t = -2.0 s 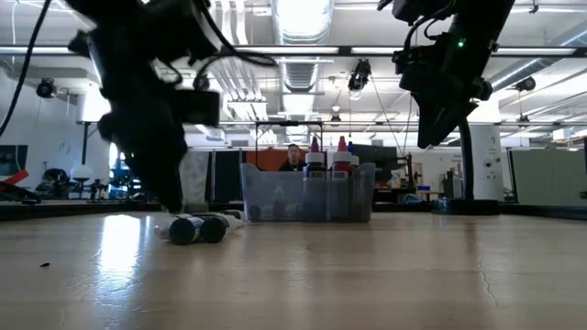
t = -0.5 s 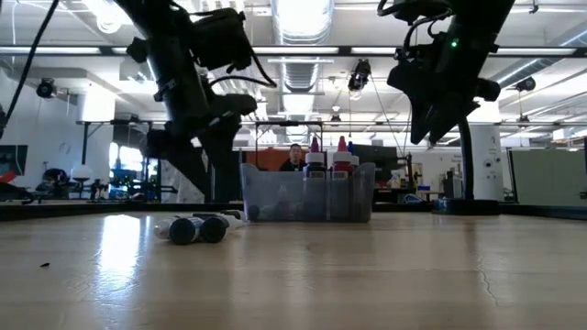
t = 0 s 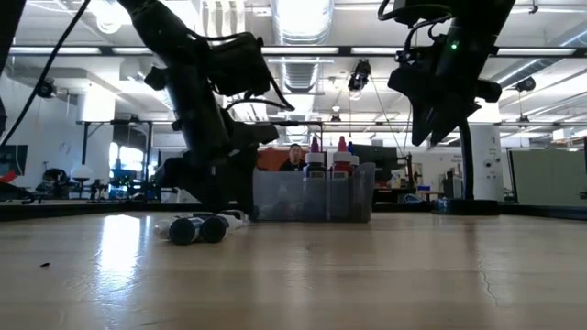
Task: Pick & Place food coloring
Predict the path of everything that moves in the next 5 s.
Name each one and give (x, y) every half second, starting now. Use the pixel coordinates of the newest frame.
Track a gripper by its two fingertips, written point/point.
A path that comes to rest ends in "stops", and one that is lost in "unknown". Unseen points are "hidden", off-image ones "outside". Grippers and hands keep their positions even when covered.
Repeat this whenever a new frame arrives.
small dark food coloring bottle: (227, 218) (203, 217) (175, 217) (172, 218) (172, 218) (173, 218) (173, 218) (182, 193) (265, 148) (273, 197) (271, 212)
robot's left gripper: (241, 212)/(262, 202) (237, 212)/(244, 209) (235, 170)/(235, 170) (216, 174)/(217, 169) (213, 180)/(212, 177) (200, 200)/(198, 197) (201, 212)/(200, 211) (189, 199)/(189, 199) (290, 117)/(292, 115) (272, 122)/(280, 115) (199, 156)/(194, 143)
robot's right gripper: (415, 144)/(432, 142) (416, 146)/(433, 144) (419, 149)/(435, 146) (421, 152)/(437, 148) (425, 156)/(441, 152) (425, 157)/(441, 153) (423, 156)/(439, 152) (423, 156)/(439, 151) (418, 150)/(434, 145) (420, 153)/(436, 149) (421, 155)/(432, 150)

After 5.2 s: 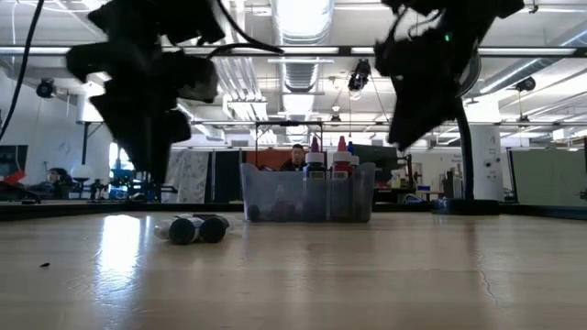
small purple food coloring bottle: (216, 223) (216, 223) (216, 223) (216, 223) (216, 223) (232, 188) (276, 101) (285, 162) (292, 212) stops
small dark green food coloring bottle: (214, 228) (214, 228) (213, 228) (219, 228) (242, 228) stops
robot's left gripper: (172, 163)/(159, 150) (124, 166)/(109, 155) (122, 157)/(114, 144) (137, 151)/(132, 137) (140, 150)/(137, 137) (148, 147)/(147, 135) (154, 141)/(154, 128) (170, 146)/(164, 129) (158, 161)/(165, 133) (180, 171)/(199, 157) (166, 167)/(191, 152)
robot's right gripper: (395, 148)/(405, 152) (295, 132)/(302, 149) (247, 189)/(251, 185) (223, 229)/(226, 220) (235, 235)/(237, 230) (223, 231)/(224, 229) (273, 111)/(278, 111) (285, 94)/(304, 100) (388, 80)/(421, 81) (442, 118)/(471, 110) (515, 131)/(536, 118)

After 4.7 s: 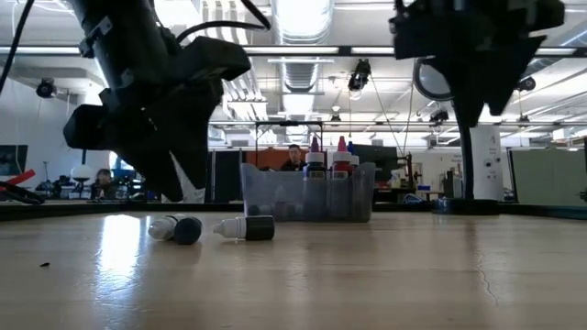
small violet food coloring bottle: (170, 227) (169, 227) (168, 228) (177, 226) (205, 185) (249, 131) (284, 147) (285, 181) (285, 209) stops
robot's left gripper: (193, 163)/(216, 148) (153, 183)/(180, 169) (152, 204)/(178, 193) (164, 206)/(177, 202) (209, 184)/(210, 183) (244, 82)/(245, 82) (258, 120)/(270, 110) (184, 67)/(182, 41) (84, 98)/(94, 68) (77, 115)/(88, 90) (52, 144)/(62, 123)
robot's right gripper: (468, 125)/(492, 114) (527, 131)/(549, 117) (532, 133)/(553, 119) (534, 133)/(556, 119) (523, 120)/(552, 109) (476, 69)/(508, 71) (479, 71)/(511, 73) (372, 70)/(377, 90) (273, 123)/(264, 127) (233, 212)/(229, 206) (229, 237)/(228, 230)

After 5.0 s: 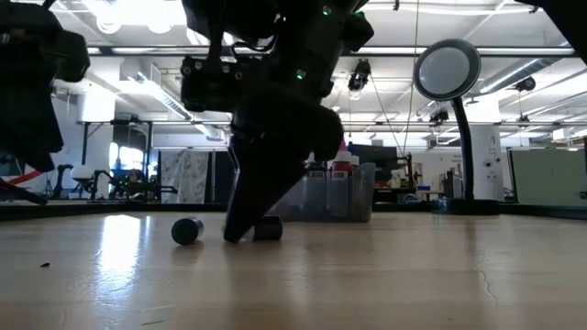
small dark green food coloring bottle: (253, 228) (261, 225) (280, 190) (283, 194) (280, 206) stops
small dark blue food coloring bottle: (188, 230) (188, 230) (188, 230) (188, 230) (188, 230) (183, 229) (174, 228) (166, 227) (245, 123) (271, 180) (268, 209)
robot's left gripper: (52, 144)/(62, 123) (56, 144)/(66, 121) (80, 127)/(91, 101) (109, 101)/(117, 70) (148, 163)/(166, 135) (189, 173)/(217, 152) (199, 207)/(232, 190) (198, 212)/(206, 208) (263, 101)/(267, 99) (285, 95)/(294, 91) outside
robot's right gripper: (229, 237)/(228, 230) (248, 231)/(248, 230) (277, 107)/(282, 106) (282, 71)/(295, 76) (374, 61)/(401, 71) (466, 66)/(505, 67) (539, 92)/(575, 86) (548, 105)/(584, 97) (544, 109)/(585, 101) (567, 110)/outside (460, 30)/(487, 46)

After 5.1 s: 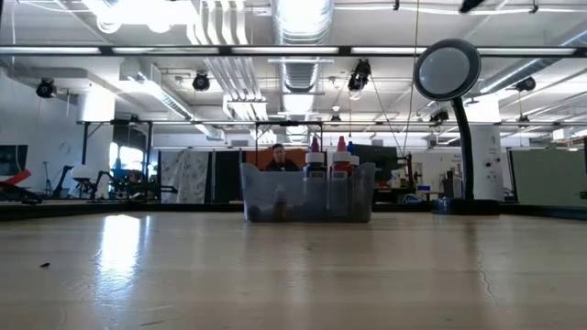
robot's left gripper: outside outside outside (153, 16)/outside (136, 66)/(121, 40) (75, 29)/outside (75, 21)/outside (76, 24)/outside (77, 31)/outside (84, 40)/(53, 12) (147, 68)/(134, 56)
robot's right gripper: outside/(465, 19) outside outside outside outside/(452, 22) (479, 80)/(460, 101) (490, 67)/(470, 89) (494, 37)/(473, 65) stops

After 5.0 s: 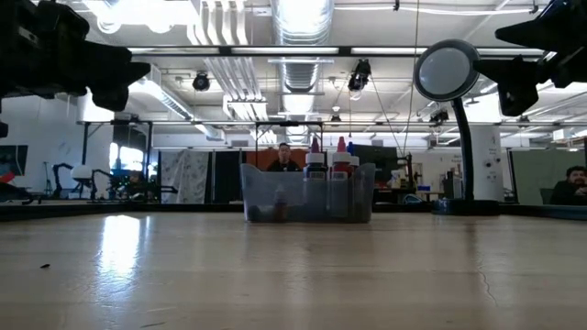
robot's right gripper: (494, 37)/(473, 65) (494, 37)/(473, 64) (474, 51)/(461, 75) (455, 69)/(451, 88) stops

